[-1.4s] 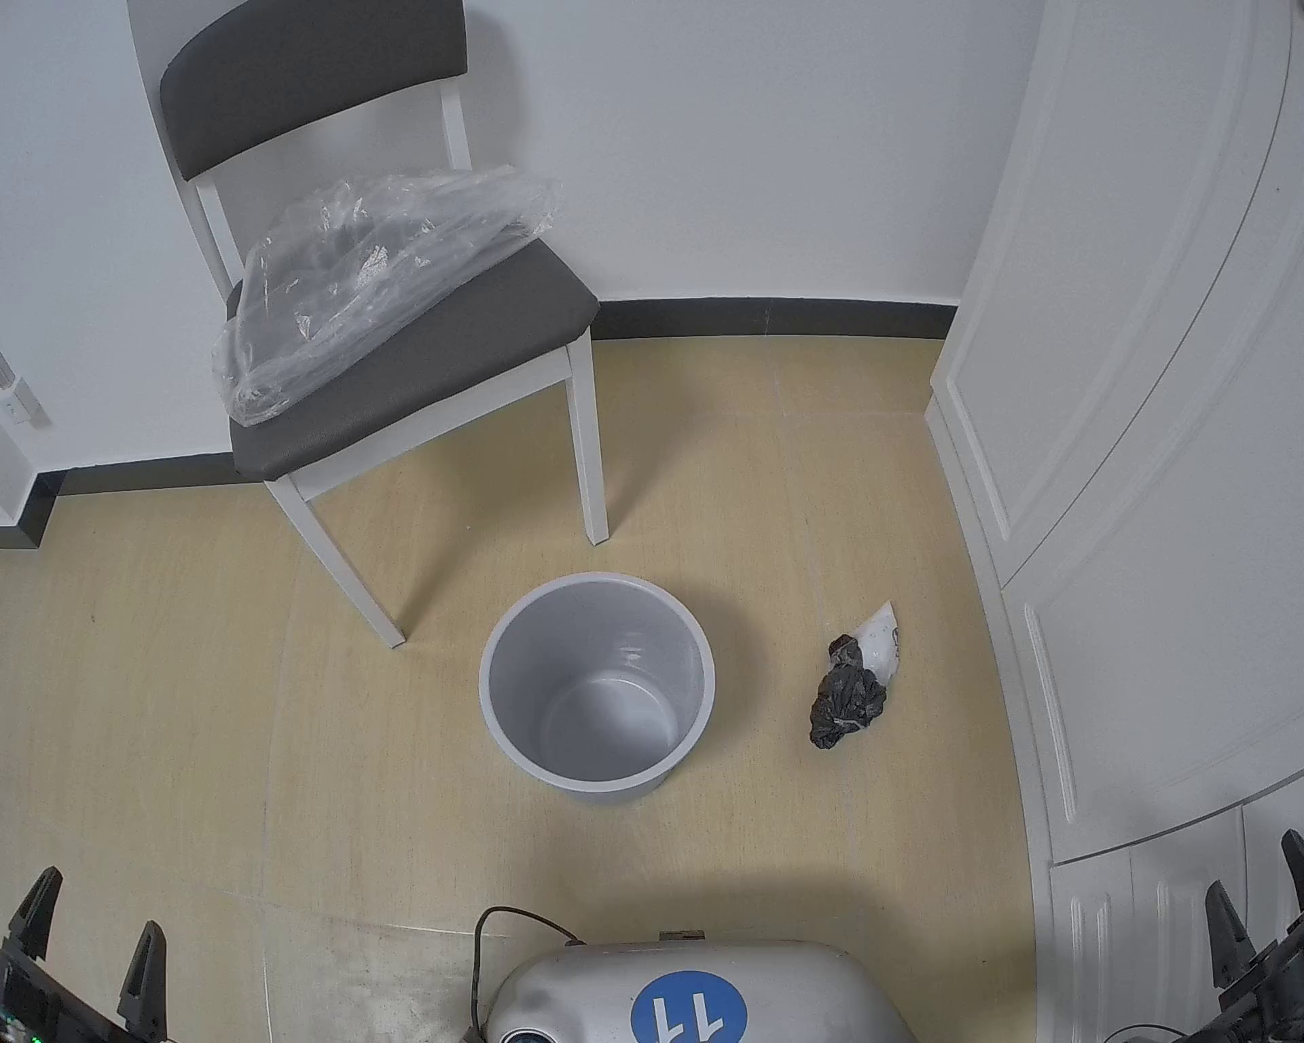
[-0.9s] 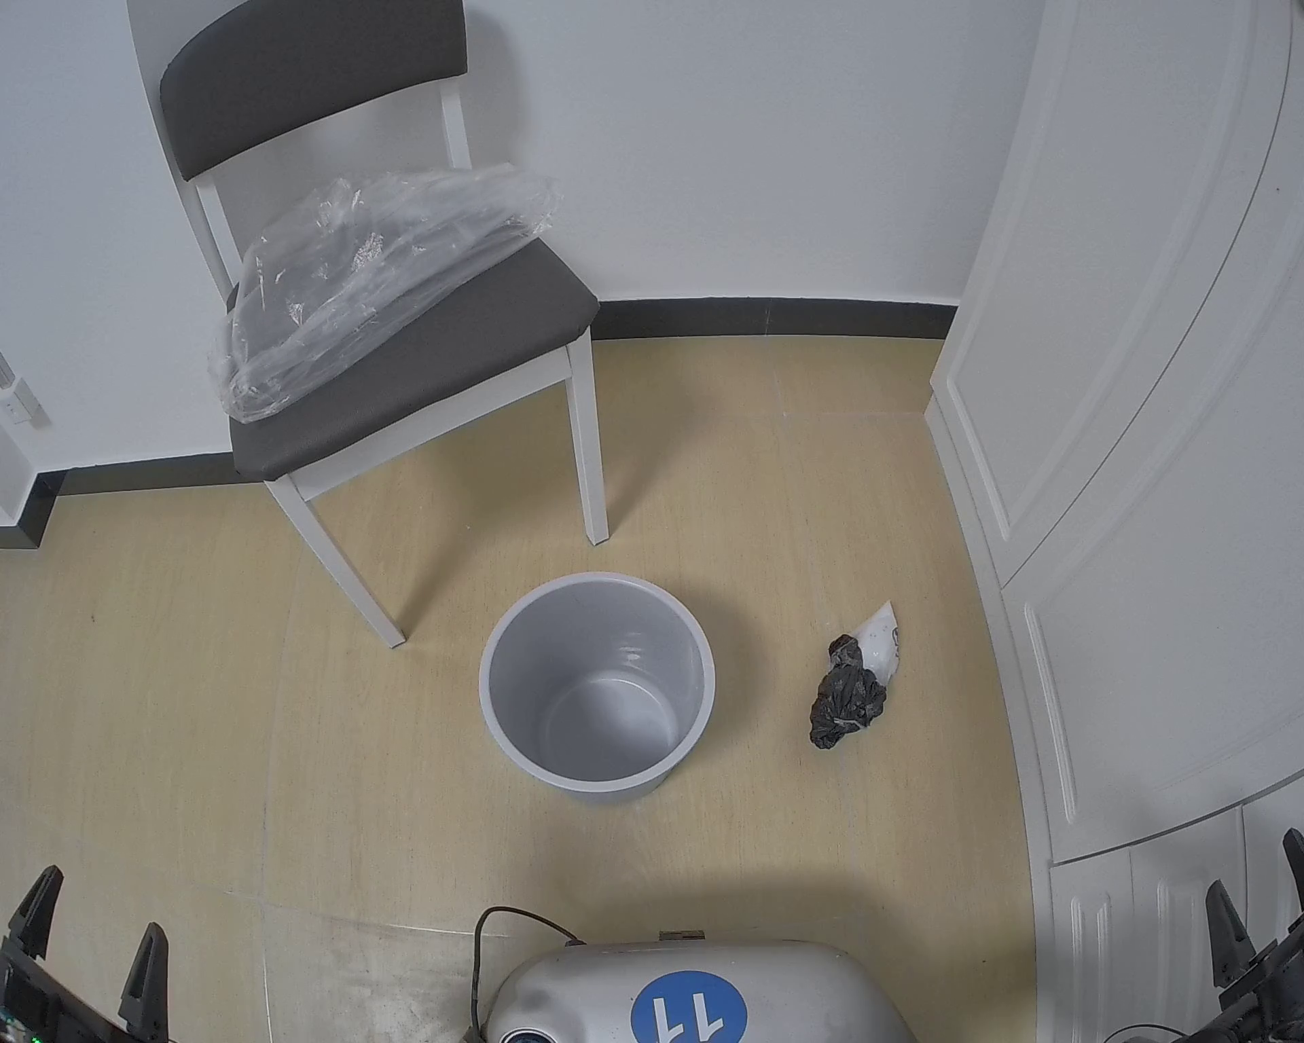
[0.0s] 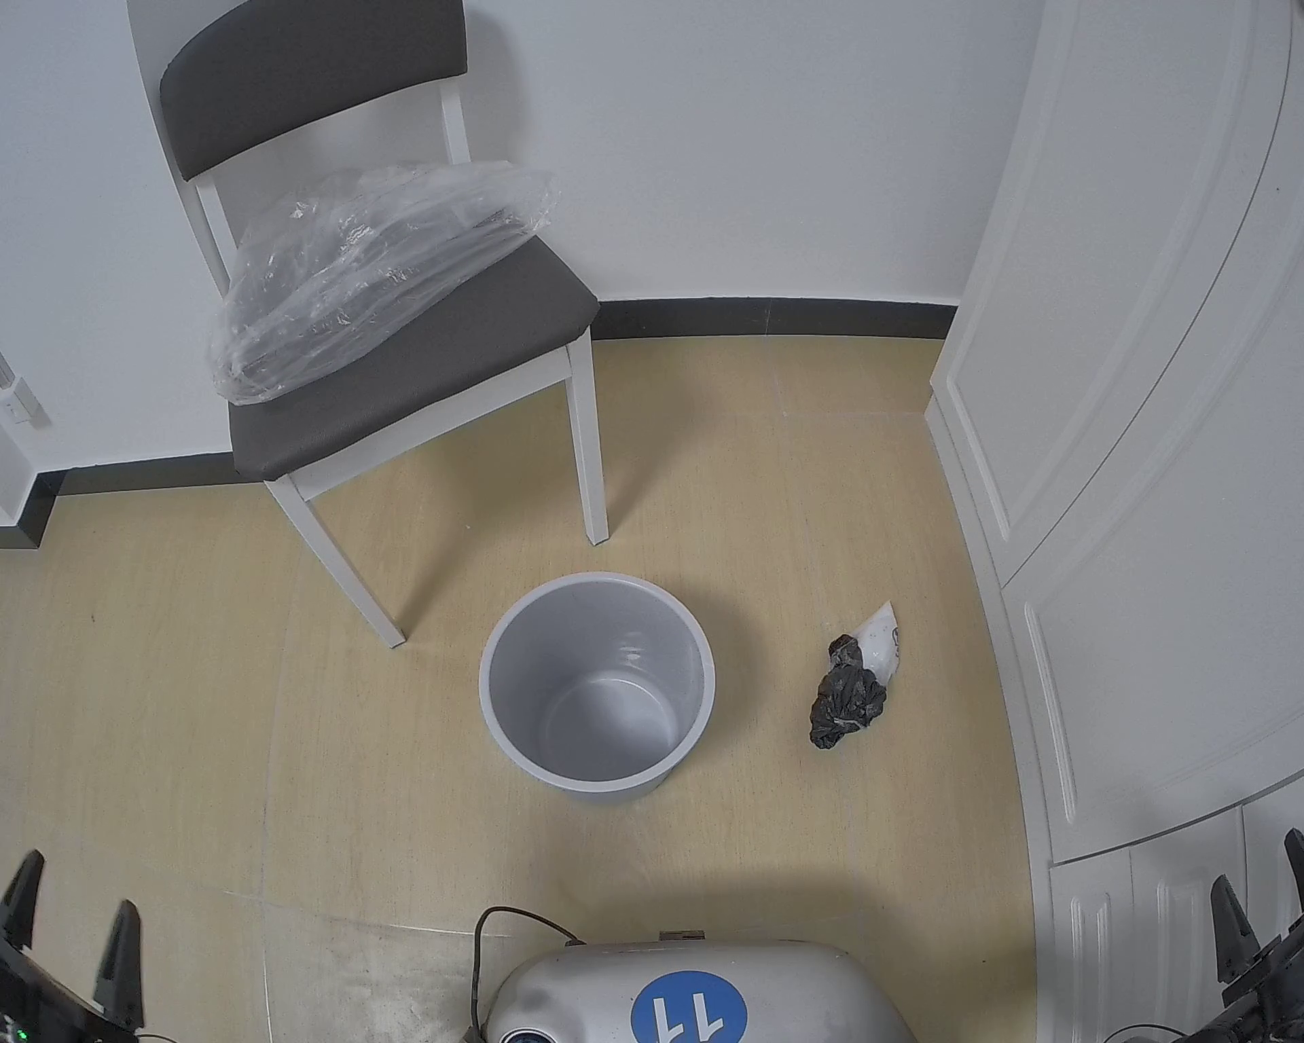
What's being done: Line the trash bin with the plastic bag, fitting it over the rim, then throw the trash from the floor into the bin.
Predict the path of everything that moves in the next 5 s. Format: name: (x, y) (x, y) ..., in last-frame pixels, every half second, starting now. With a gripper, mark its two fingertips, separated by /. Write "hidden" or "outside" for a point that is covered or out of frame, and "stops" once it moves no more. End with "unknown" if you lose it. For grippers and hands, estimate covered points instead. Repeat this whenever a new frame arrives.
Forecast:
robot's left gripper: (42, 857)/(132, 906) outside/(5, 836) outside/(31, 783) outside/(10, 600) (44, 401)/(144, 437) (142, 377)/(236, 416) (172, 374)/(261, 409) (177, 377)/(263, 408) (181, 374)/(266, 399) (172, 366)/(256, 383) (182, 375)/(250, 388)
robot's right gripper: (1221, 880)/(1288, 837) (1221, 880)/(1290, 834) outside outside outside outside outside outside outside outside outside

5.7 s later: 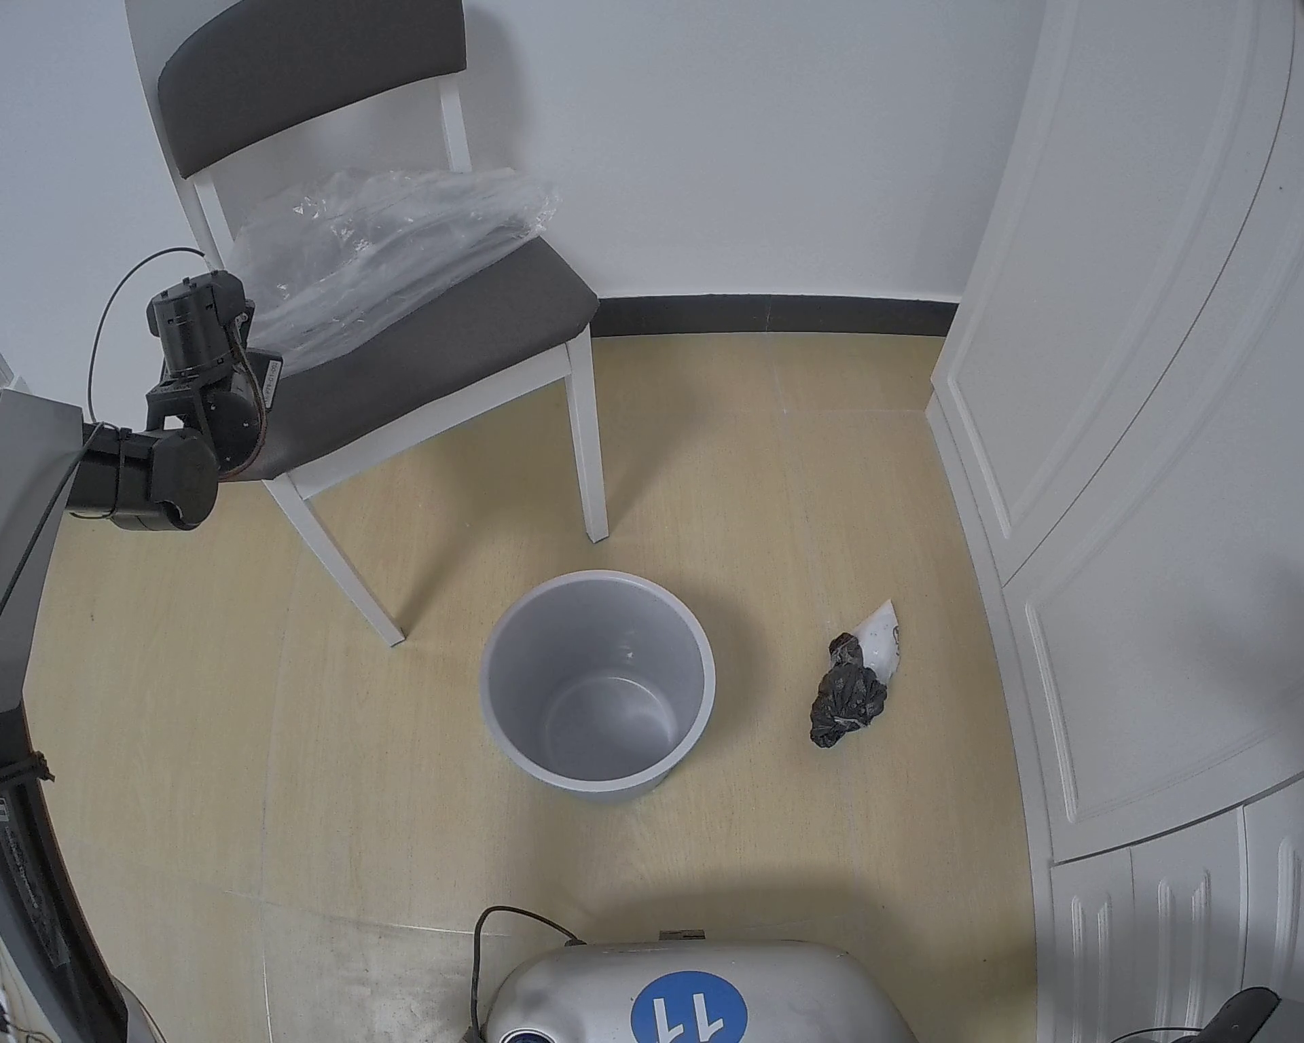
clear plastic bag: (371, 265) (389, 239) (406, 213) (424, 187) (509, 177) (594, 167) (683, 154) (789, 135) (879, 153) (913, 187) (898, 187)
robot's left gripper: (219, 355)/(223, 356) (243, 258)/(249, 258) (269, 163)/(276, 163) (405, 71)/(413, 71) (456, 22)/(465, 21) outside outside outside outside outside outside
robot's right gripper: outside outside outside outside outside outside (1239, 480)/(1250, 508) (1175, 499)/(1201, 529) (1215, 421)/(1232, 478) (1213, 401)/(1219, 468) (1171, 355)/(1165, 446)

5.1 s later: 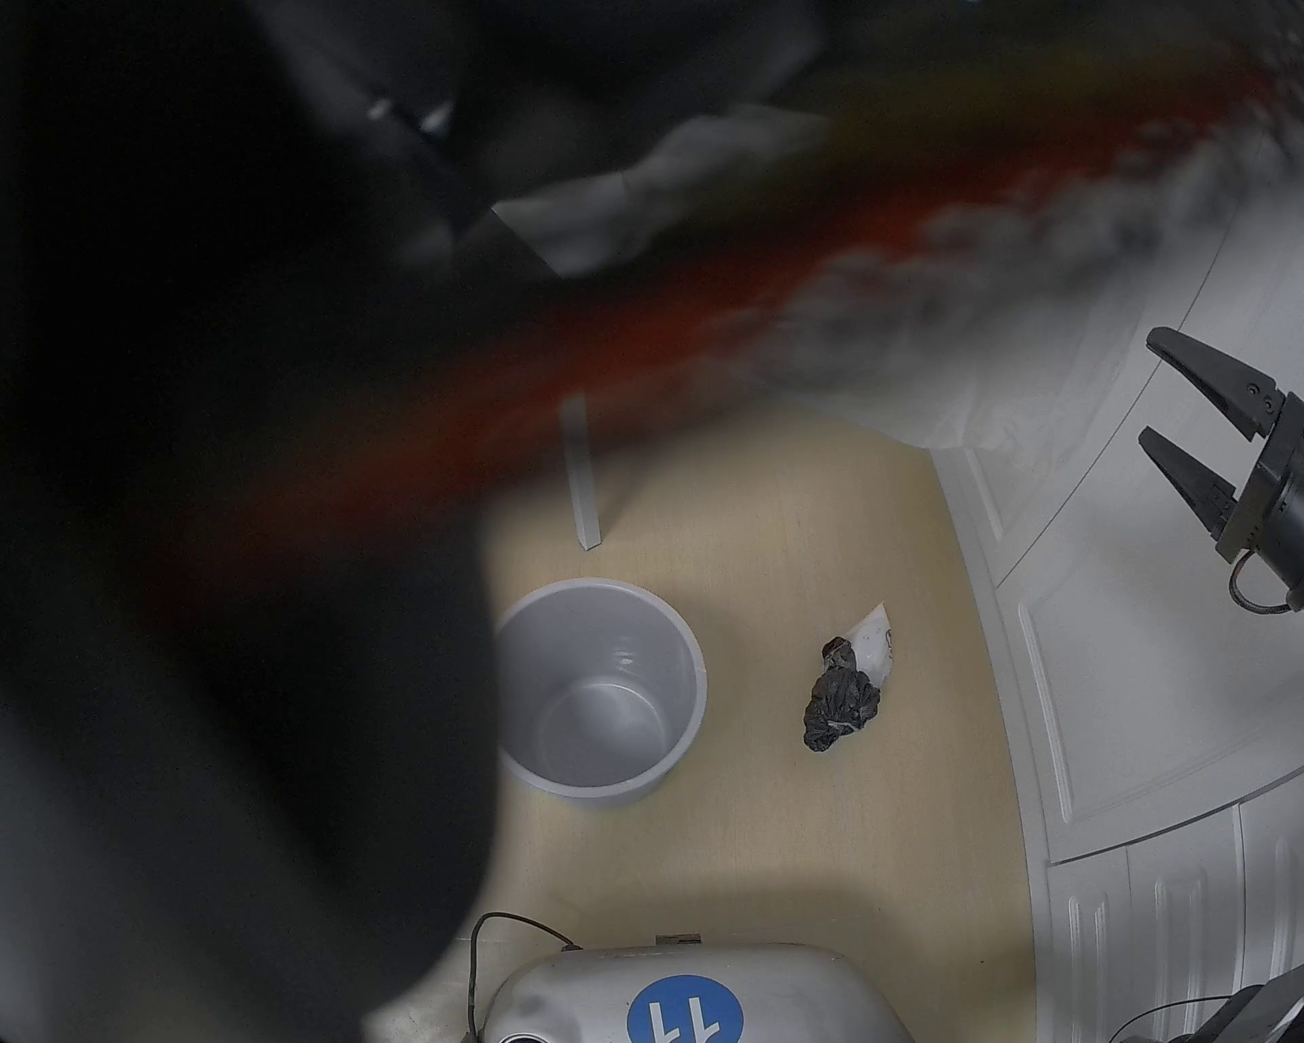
clear plastic bag: (896, 187) (908, 196) (882, 217) (795, 206) (695, 188) (626, 194) (600, 209) (644, 221) (743, 224) (724, 251) (717, 301)
robot's left gripper: outside outside outside outside outside outside outside outside outside outside (523, 19)/(534, 20)
robot's right gripper: (1166, 345)/(1156, 440) (1109, 369)/(1104, 470) (1079, 343)/(1068, 456) (1055, 356)/(1046, 466) (1050, 360)/(1042, 468) (961, 401)/(970, 485) (865, 466)/(880, 540) (853, 453)/(853, 533) (856, 460)/(857, 527) (863, 491)/(864, 495) (900, 503)/(902, 507)

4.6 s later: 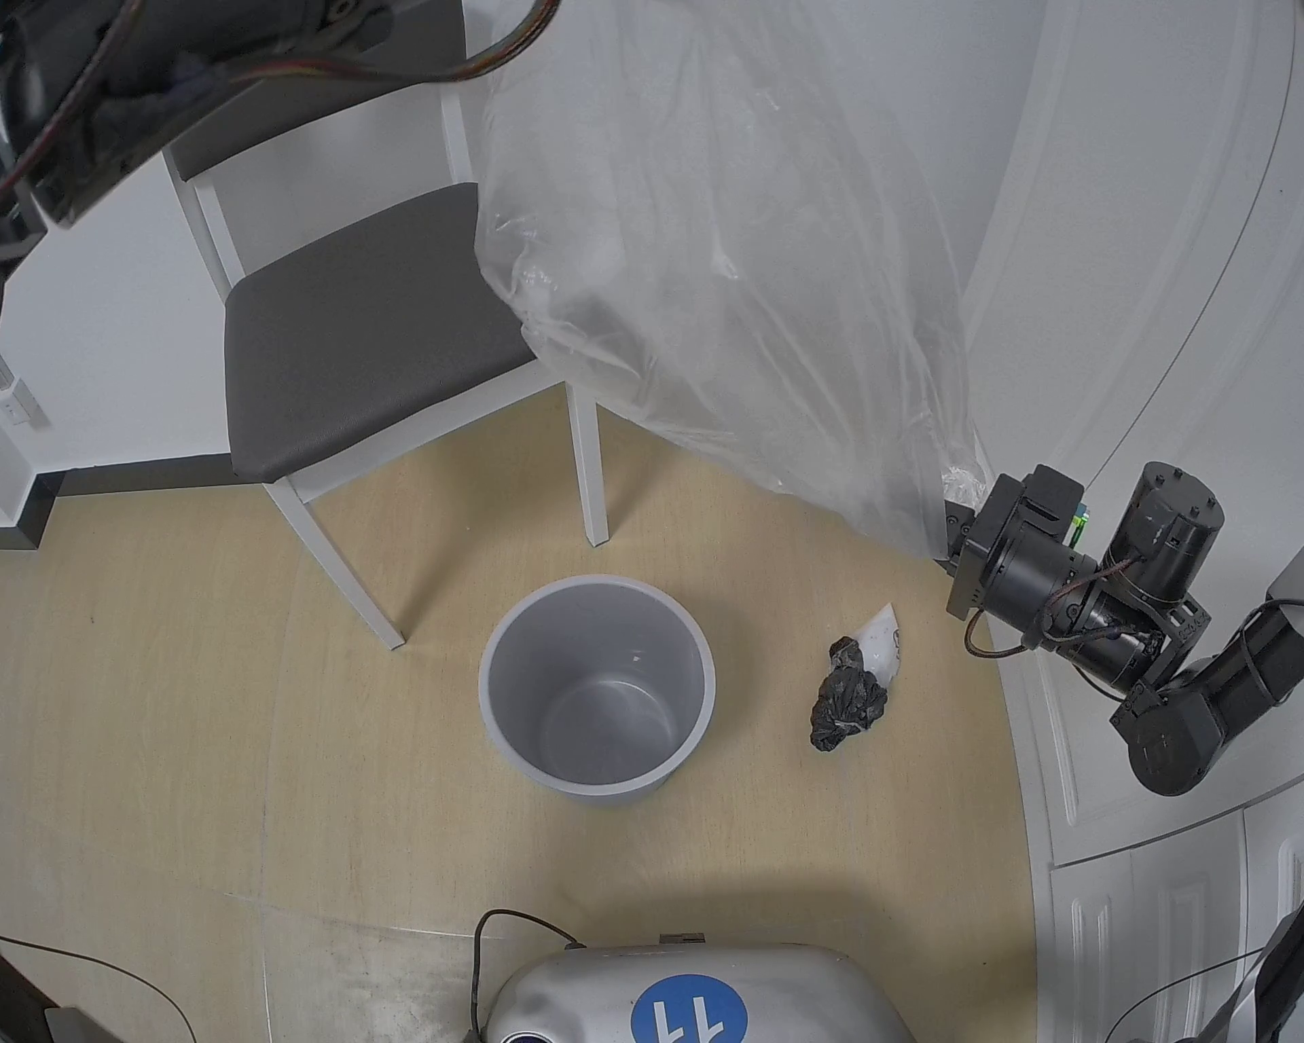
clear plastic bag: (717, 259) (717, 316) (727, 380) (720, 445) (698, 525) (660, 563) (628, 581) (607, 587) (623, 591) (639, 595) (637, 603)
robot's left gripper: outside (508, 71)/(519, 72) (467, 259)/(476, 257) (466, 362)/(474, 359) (453, 447)/(460, 445) (433, 510)/(440, 510) (399, 523)/(405, 524) (355, 534)/(361, 534) (350, 490)/(356, 491) (392, 478)/(398, 480) (465, 540)/(471, 544)
robot's right gripper: (868, 491)/(869, 495) (919, 490)/(921, 495) (944, 468)/(946, 472) (931, 504)/(934, 507) (913, 608)/(918, 608) (866, 639)/(871, 638) (838, 650)/(843, 649) (859, 634)/(864, 632) (872, 565)/(878, 564) (861, 585)/(867, 583) (784, 632)/(791, 629)

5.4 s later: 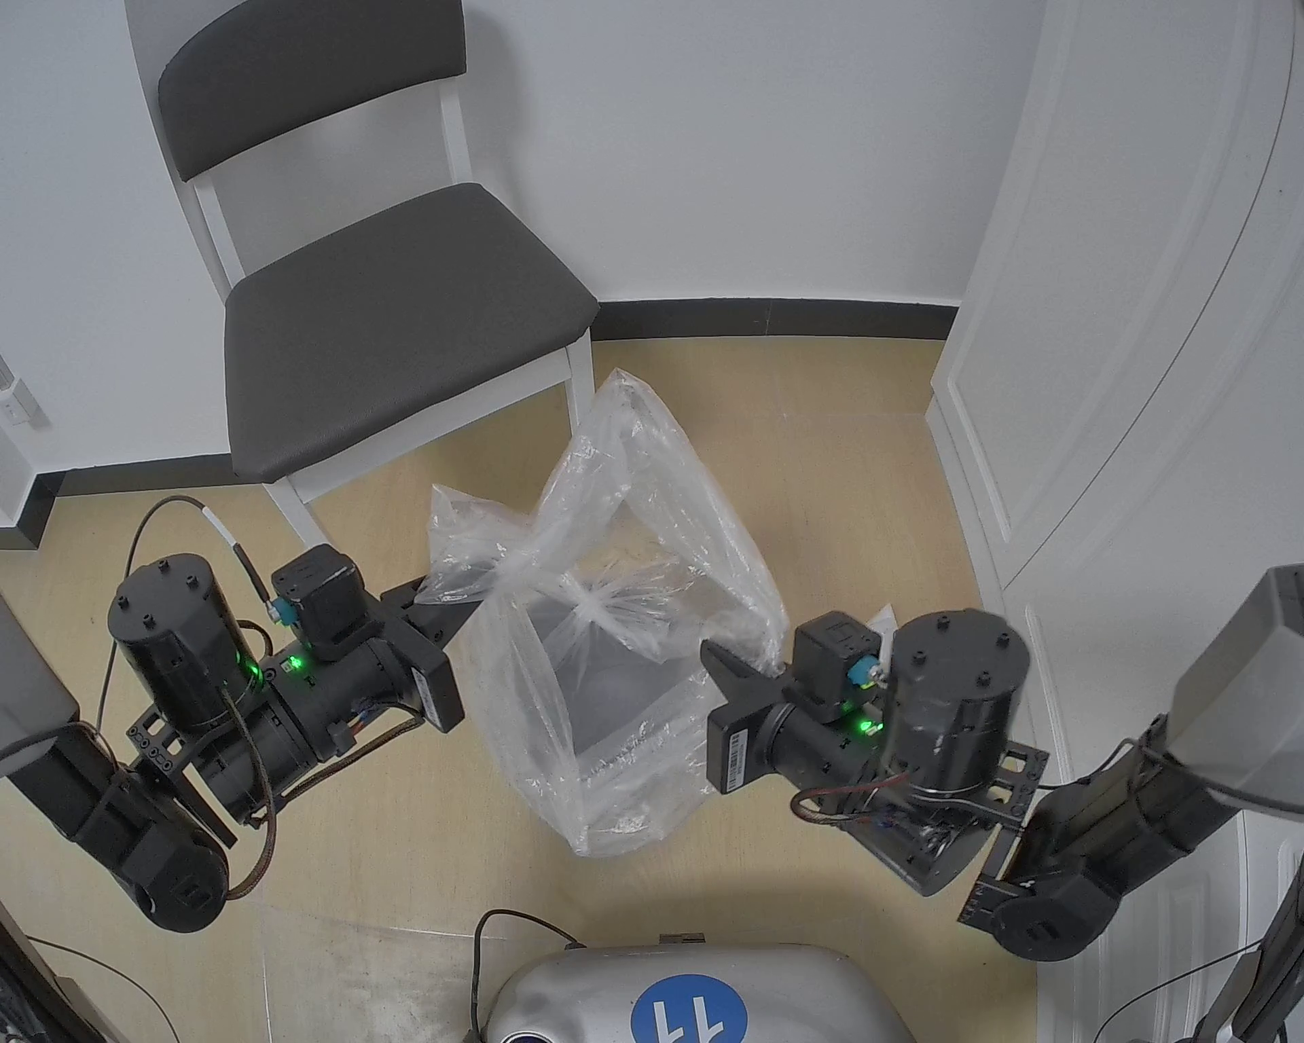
clear plastic bag: (615, 615) (611, 651) (616, 676) (624, 651) (621, 637) (610, 662) (616, 679) (643, 664) (660, 650) (640, 659) (614, 659)
robot's left gripper: (490, 564)/(496, 568) (532, 591)/(538, 594) (538, 606)/(544, 608) (473, 570)/(479, 572) (427, 572)/(432, 573) (412, 588)/(418, 589) (452, 625)/(458, 627) (514, 598)/(519, 599) (569, 620)/(574, 620) (557, 645)/(561, 644) (534, 627)/(539, 626)
robot's right gripper: (708, 648)/(715, 645) (682, 680)/(688, 678) (692, 711)/(697, 709) (753, 684)/(758, 683) (809, 702)/(814, 700) (788, 750)/(793, 748) (778, 753)/(783, 751) (779, 712)/(784, 711) (785, 652)/(790, 651) (734, 674)/(740, 673) (696, 675)/(702, 674)

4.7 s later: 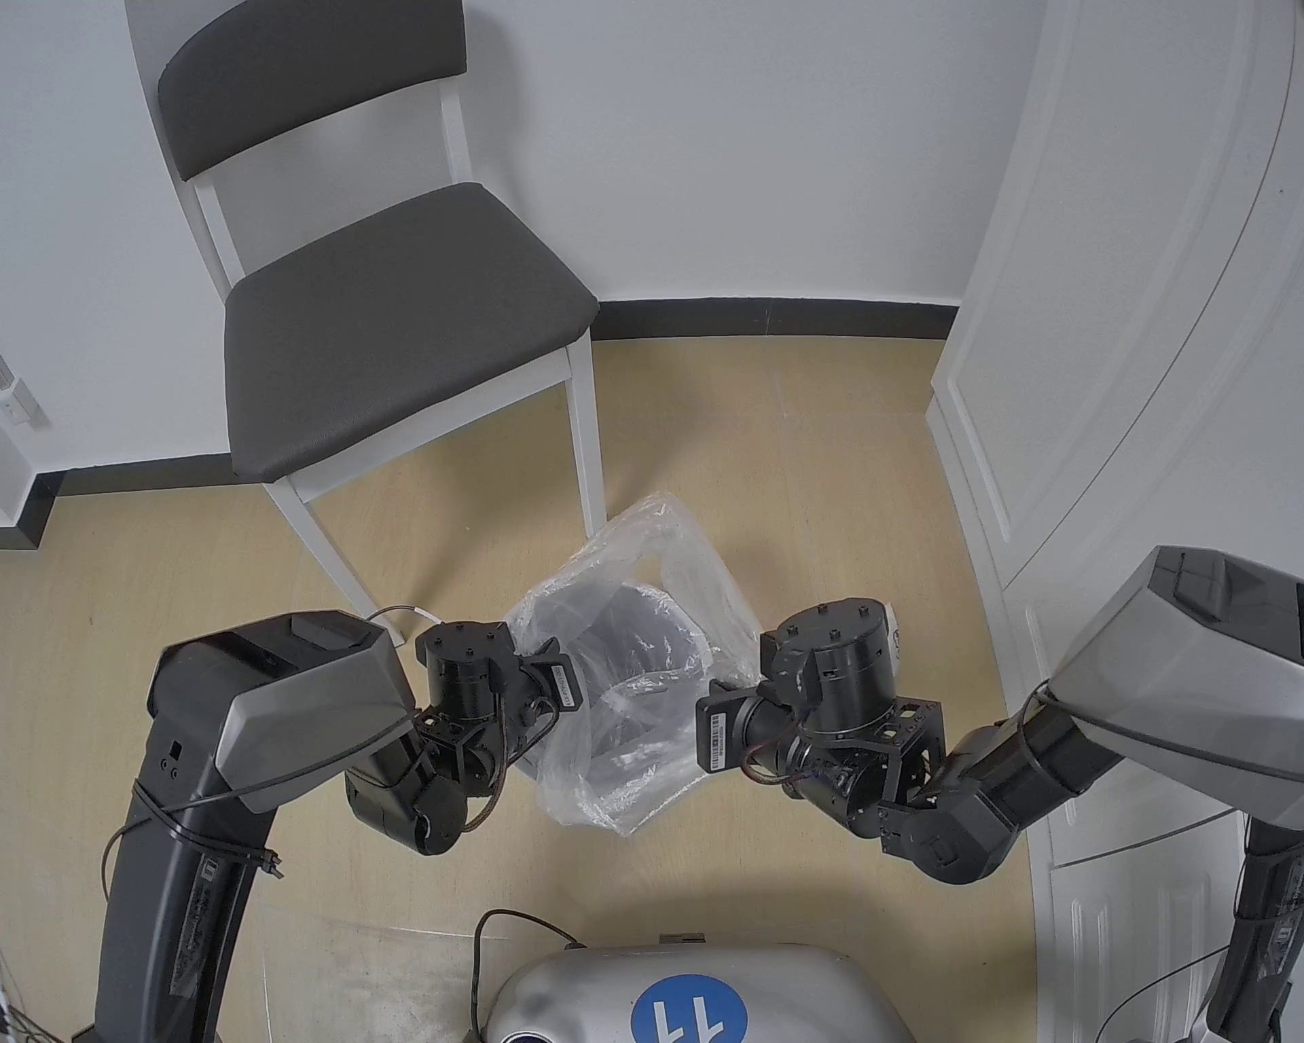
clear plastic bag: (630, 664) (603, 656) (583, 656) (591, 668) (613, 676) (634, 683) (656, 691) (654, 689) (646, 687) (634, 692) (621, 695)
robot's left gripper: (550, 645)/(555, 644) (523, 609)/(528, 608) (510, 595)/(515, 595) (510, 595)/(515, 594) (504, 597)/(509, 597) (529, 592)/(534, 592) (566, 637)/(571, 638) (574, 670)/(579, 671) (568, 652)/(573, 652) (524, 634)/(529, 634) (491, 642)/(496, 642)
robot's right gripper: (719, 684)/(725, 683) (662, 677)/(667, 677) (615, 684)/(620, 685) (646, 707)/(650, 708) (713, 690)/(718, 690) (753, 727)/(758, 726) (768, 738)/(773, 737) (738, 718)/(744, 717) (733, 716)/(739, 715) (750, 746)/(755, 744) (761, 764)/(766, 762)

